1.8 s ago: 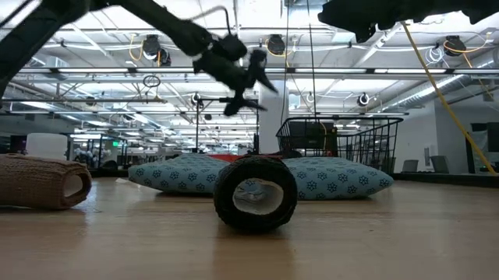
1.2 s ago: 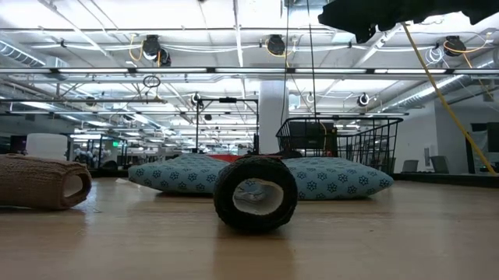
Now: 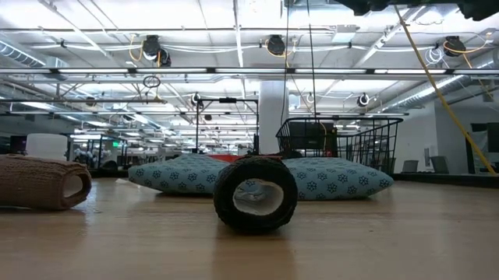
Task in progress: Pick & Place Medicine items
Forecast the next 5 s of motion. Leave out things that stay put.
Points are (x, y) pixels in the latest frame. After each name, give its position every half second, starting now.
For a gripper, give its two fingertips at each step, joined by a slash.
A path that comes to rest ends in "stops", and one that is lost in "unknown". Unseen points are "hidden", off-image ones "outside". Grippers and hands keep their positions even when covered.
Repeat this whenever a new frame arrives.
white gauze roll: (47, 162) (47, 162) (47, 162) (47, 162) (47, 162) (47, 162) hidden hidden hidden (97, 180) (106, 180)
robot's left gripper: outside outside outside outside (104, 33)/outside (53, 125)/(43, 109) (53, 144)/(51, 135) (84, 143)/(64, 142) (90, 160)/(48, 168) (112, 175)/(73, 184) (131, 164)/(96, 172)
robot's right gripper: outside outside outside outside outside (311, 7)/(311, 10) stops

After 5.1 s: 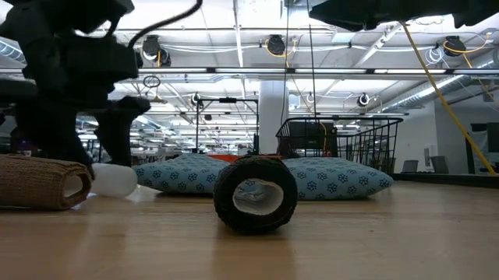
white gauze roll: (108, 180) (107, 180) (166, 77) (226, 1) (238, 3) (250, 5) (276, 33) (312, 80) (321, 122) (296, 138) (285, 147)
robot's left gripper: (130, 168)/(94, 176) (119, 195)/(89, 200) (188, 69)/(183, 59) outside outside (268, 2)/outside (264, 19)/(266, 6) (252, 39)/(256, 27) (251, 57)/(257, 45) stops
robot's right gripper: (311, 9)/(311, 13) (311, 10)/(311, 13) (311, 10)/(311, 13) outside outside outside outside/(254, 10) (302, 68)/(300, 74) (315, 108)/(313, 113) (280, 146)/(281, 148) (282, 153)/(283, 155)

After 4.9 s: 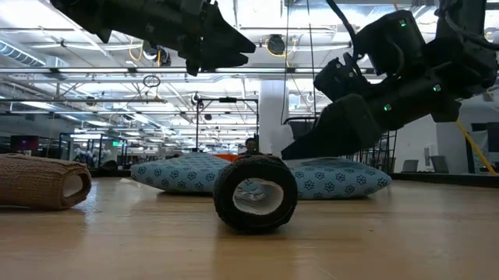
white gauze roll: (285, 147) (285, 147) (285, 151) (289, 153) (287, 150) (286, 149) (286, 149) (286, 149) (286, 148) (276, 128) (226, 107)
robot's left gripper: (250, 59)/(256, 46) (254, 96)/(259, 84) (280, 130)/(284, 126) (288, 133)/(293, 128) (292, 120)/(295, 113) (280, 123)/(283, 121) (281, 124)/(284, 117) (283, 137)/(288, 130) (287, 139)/(290, 134) (288, 127)/(290, 123) (226, 72)/(227, 70)
robot's right gripper: (283, 155)/(284, 156) (282, 154)/(284, 156) (283, 157)/(285, 158) (285, 159)/(286, 160) (285, 159)/(286, 160) (287, 163)/(288, 164) (287, 163)/(288, 164) (286, 161)/(287, 162) (287, 163)/(288, 163) (287, 163)/(288, 164) (289, 167)/(290, 167)

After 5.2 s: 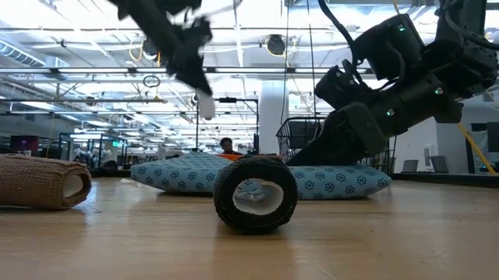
white gauze roll: (206, 103) (199, 141) hidden hidden hidden hidden hidden hidden hidden hidden hidden
brown bandage roll: (39, 182) (39, 182) (39, 182) (39, 182) (39, 182) (39, 182) (39, 182) (37, 181) (61, 160) (147, 100) (191, 94)
robot's left gripper: (210, 94)/(213, 93) (201, 137)/(206, 136) (199, 162)/(205, 162) (197, 163)/(206, 163) (198, 132)/(207, 130) (168, 76)/(169, 62) (101, 79)/(80, 52) (19, 187)/outside (25, 206)/outside (151, 120)/(149, 114) (246, 75)/(249, 68)

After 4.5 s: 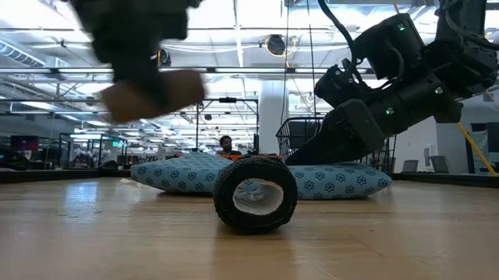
brown bandage roll: (153, 96) (194, 94) (235, 91) (248, 105) (254, 124) (260, 142) (260, 150) (263, 152) stops
robot's left gripper: (165, 112)/(164, 105) (249, 73)/(253, 65) (248, 90)/(251, 85) (263, 119)/(267, 115) (264, 144)/(269, 141) (262, 146)/(270, 139) (260, 148)/(273, 137) (260, 148)/(273, 137) (266, 136)/(279, 127) (270, 124)/(284, 119) (256, 124)/(271, 124)

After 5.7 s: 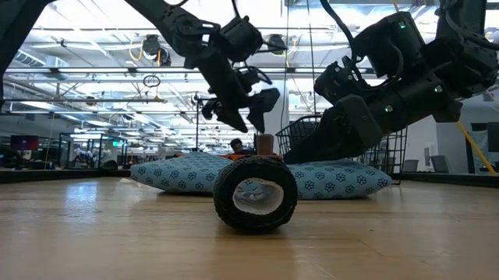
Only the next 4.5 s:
brown bandage roll: (265, 152) (265, 152) (259, 151) (255, 153) (254, 156) (254, 157) (253, 158) (253, 156) (249, 156) (253, 159)
robot's left gripper: (249, 133)/(264, 132) (251, 128)/(267, 128) (250, 151)/(266, 151) (254, 144)/(269, 145) (247, 103)/(261, 103) (226, 140)/(240, 142) (234, 146)/(248, 146) (244, 149)/(258, 148) (234, 143)/(247, 144) (242, 147)/(255, 146)

